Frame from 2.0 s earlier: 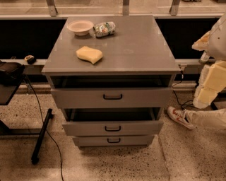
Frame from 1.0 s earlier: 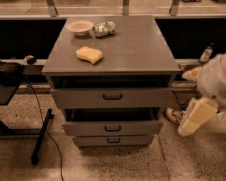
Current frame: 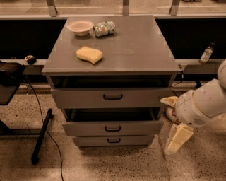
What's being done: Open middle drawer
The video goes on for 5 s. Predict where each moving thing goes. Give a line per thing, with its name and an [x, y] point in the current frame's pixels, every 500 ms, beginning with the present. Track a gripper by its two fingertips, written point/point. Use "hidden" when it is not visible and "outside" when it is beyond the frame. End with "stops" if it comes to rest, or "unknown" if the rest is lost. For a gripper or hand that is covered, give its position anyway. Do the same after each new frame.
gray drawer with black handle: [113, 123] [113, 123] [113, 123] [113, 123] [113, 123] [113, 123] [113, 123] [113, 124] [113, 125] [113, 130] [113, 134]
robot gripper: [161, 101]/[168, 152] [157, 105]/[166, 153] [153, 110]/[164, 154] [147, 114]/[157, 154] [136, 113]/[143, 151] [129, 112]/[134, 146] [130, 112]/[133, 142] [131, 118]/[133, 138] [132, 123]/[133, 134] [134, 134]/[135, 141] [134, 137]/[139, 150]

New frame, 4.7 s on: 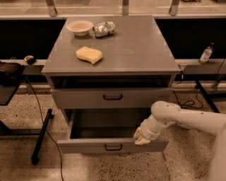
gray drawer with black handle: [113, 132] [113, 136] stops
robot gripper: [134, 137]/[136, 143] [134, 137]/[140, 154] [133, 132]/[143, 159] [132, 126]/[144, 159] [132, 124]/[142, 153] [135, 130]/[142, 151] [137, 135]/[142, 149] [136, 132]/[141, 148] [136, 126]/[142, 148] [137, 122]/[144, 150] [138, 119]/[145, 148]

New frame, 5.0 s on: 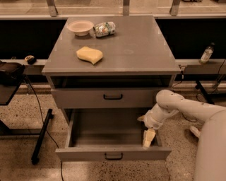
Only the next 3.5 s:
gray drawer with black handle: [113, 136] [113, 136] [113, 136] [113, 137] [113, 140] [114, 144] [114, 148] [114, 149]
robot gripper: [138, 119]/[145, 148] [136, 128]/[139, 142] [137, 138]/[138, 142] [138, 145]/[140, 147] [141, 153]/[143, 155] [144, 162]/[147, 164] [147, 171]/[150, 173] [153, 170]/[155, 172]

